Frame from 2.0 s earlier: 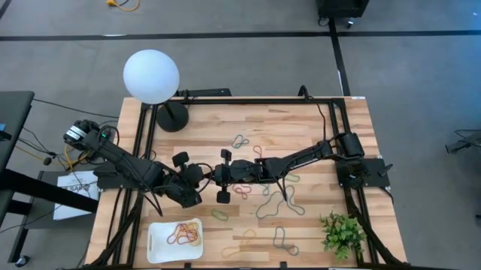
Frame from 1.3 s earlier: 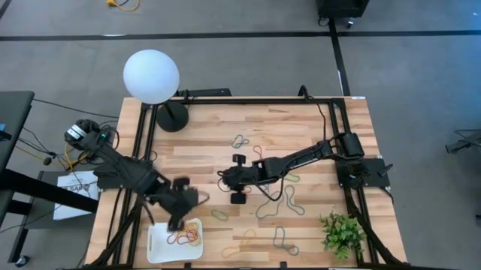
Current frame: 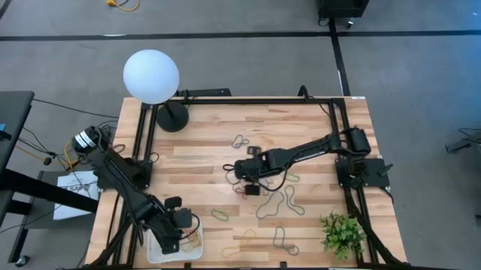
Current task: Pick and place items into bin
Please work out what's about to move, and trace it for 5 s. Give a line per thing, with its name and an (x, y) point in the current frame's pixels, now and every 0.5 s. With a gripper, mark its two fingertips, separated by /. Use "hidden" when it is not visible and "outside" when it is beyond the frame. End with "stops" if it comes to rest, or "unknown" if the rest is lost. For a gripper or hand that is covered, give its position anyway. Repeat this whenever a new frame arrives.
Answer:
red rubber band: hidden hidden hidden hidden hidden hidden (232, 180) (231, 180) (234, 187) (207, 223) (189, 235)
robot's left gripper: (185, 228)/(184, 233) (193, 198)/(193, 203) (194, 192)/(194, 197) (194, 192)/(194, 196) (196, 187)/(197, 191) (210, 173)/(211, 180) (232, 176)/(233, 187) (235, 180)/(235, 186) (229, 185)/(229, 185) (206, 227)/(206, 227) (182, 230)/(182, 231)
robot's right gripper: (246, 173)/(246, 169) (272, 163)/(273, 159) (267, 165)/(268, 161) (268, 166)/(268, 163) (262, 165)/(262, 165) (235, 180)/(235, 180) (234, 185)/(234, 185) (231, 184)/(231, 184) (238, 185)/(239, 182) (245, 187)/(245, 183) (244, 185)/(244, 182)

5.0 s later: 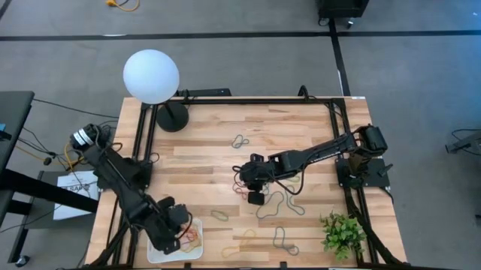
small blue-gray rubber band: (240, 141) (240, 141) (240, 141) (240, 141) (240, 141) (241, 141) (241, 141) hidden hidden hidden (192, 232)
robot's left gripper: (182, 230)/(182, 231) (184, 228)/(184, 230) (203, 191)/(205, 194) (217, 151)/(219, 154) (241, 147)/(242, 150) (237, 139)/(241, 145) (240, 154)/(240, 154) (206, 191)/(206, 191) (188, 231)/(188, 231) stops
robot's right gripper: (244, 185)/(244, 182) (244, 185)/(244, 181) (253, 175)/(254, 171) (295, 134)/(297, 131) (283, 154)/(284, 152) (283, 157)/(284, 154) (281, 156)/(282, 153) (281, 156)/(282, 153) (281, 156)/(282, 154) (278, 156)/(279, 153) (282, 165)/(283, 163)

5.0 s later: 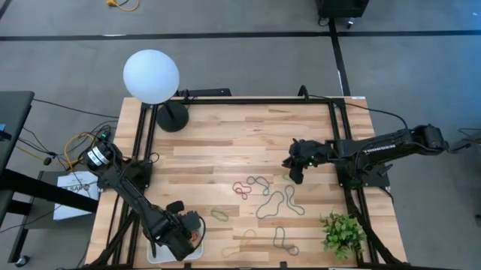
light green rubber band: (291, 178) (291, 178) (291, 178) (291, 178) (291, 178) (291, 178) (291, 178) (291, 178) (290, 177) (274, 177) (256, 177)
robot's left gripper: (189, 228)/(190, 231) (191, 222)/(192, 225) (188, 225)/(189, 229) (188, 206)/(189, 210) (193, 201)/(194, 204) (192, 199)/(193, 203) (192, 199)/(193, 203) (192, 199)/(193, 203) (193, 200)/(193, 204) (201, 189)/(202, 193) (221, 173)/(223, 178)
robot's right gripper: (282, 165)/(283, 163) (292, 175)/(293, 172) (294, 175)/(295, 172) (296, 174)/(297, 172) (296, 176)/(297, 174) (295, 176)/(296, 173) (297, 177)/(298, 175) (294, 181)/(296, 178) (293, 181)/(296, 176) (280, 177)/(281, 177) (258, 172)/(258, 172)

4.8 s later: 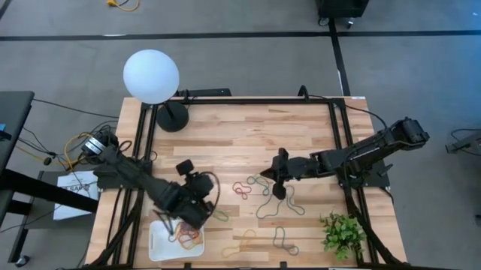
light green rubber band: (257, 178) (255, 176) (257, 176) (259, 175) hidden hidden hidden (193, 226) (194, 226) (194, 226) hidden
robot's left gripper: (208, 176)/(210, 179) (240, 167)/(243, 177) (257, 165)/(258, 175) (257, 173)/(257, 173) (231, 191)/(231, 191) (193, 231)/(193, 231) (187, 226)/(187, 229) (188, 220)/(190, 226) (190, 218)/(192, 224) (192, 217)/(193, 222) (196, 212)/(197, 218)
robot's right gripper: (260, 174)/(260, 174) (259, 171)/(259, 171) (259, 171)/(259, 171) (262, 172)/(262, 171) (265, 174)/(266, 170) (265, 174)/(266, 170) (265, 174)/(266, 170) (271, 175)/(272, 172) (287, 189)/(288, 185) (286, 188)/(286, 184) (279, 192)/(279, 192)

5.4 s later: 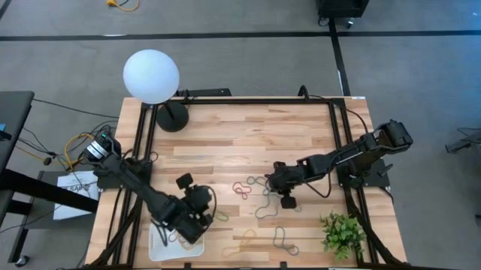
dark green rubber band: (290, 200) (264, 196) (251, 188) (249, 186) (248, 185) (247, 184) hidden hidden hidden (186, 233) (186, 231)
robot's left gripper: (209, 189)/(211, 194) (226, 179)/(228, 186) (243, 166)/(247, 177) (246, 171)/(249, 182) (246, 174)/(247, 178) (245, 176)/(245, 176) (225, 190)/(225, 190) (184, 232)/(184, 232) (182, 231)/(183, 233) (188, 220)/(188, 222) (178, 213)/(180, 217)
robot's right gripper: (271, 192)/(271, 192) (256, 183)/(256, 183) (247, 179)/(247, 179) (247, 176)/(247, 176) (246, 175)/(246, 175) (246, 176)/(247, 175) (251, 180)/(252, 174) (252, 178)/(252, 173) stops

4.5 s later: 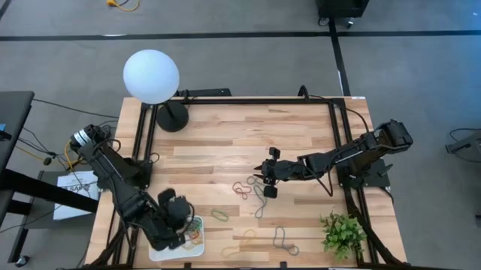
dark green rubber band: (186, 233) (186, 231) (187, 231) (188, 232) (189, 232) (190, 233) (191, 236) (191, 239) stops
robot's left gripper: (188, 220)/(188, 222) (178, 213)/(180, 217) (186, 212)/(189, 218) (185, 212)/(188, 217) (183, 214)/(186, 219) (184, 216)/(186, 221) (190, 225)/(190, 225) (189, 243)/(190, 243) (187, 232)/(188, 235) (194, 225)/(195, 229) (199, 218)/(200, 222)
robot's right gripper: (253, 175)/(254, 170) (253, 175)/(254, 170) (254, 175)/(254, 170) (254, 175)/(255, 170) (254, 175)/(255, 170) (254, 175)/(255, 170) (254, 175)/(255, 170) (255, 175)/(255, 170) (264, 175)/(265, 171) (261, 180)/(262, 176) (259, 180)/(260, 177)

